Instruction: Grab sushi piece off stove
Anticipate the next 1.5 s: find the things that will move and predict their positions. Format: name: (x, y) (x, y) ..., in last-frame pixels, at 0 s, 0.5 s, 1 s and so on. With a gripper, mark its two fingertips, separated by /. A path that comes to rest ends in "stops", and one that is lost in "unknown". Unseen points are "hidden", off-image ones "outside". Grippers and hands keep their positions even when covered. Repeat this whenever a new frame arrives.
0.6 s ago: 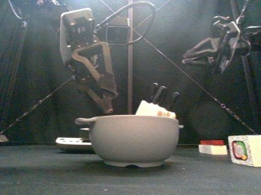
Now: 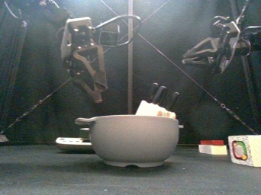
left gripper: (99, 102)/(104, 89) (82, 121)/(93, 116) (82, 130)/(96, 126) (81, 136)/(97, 133)

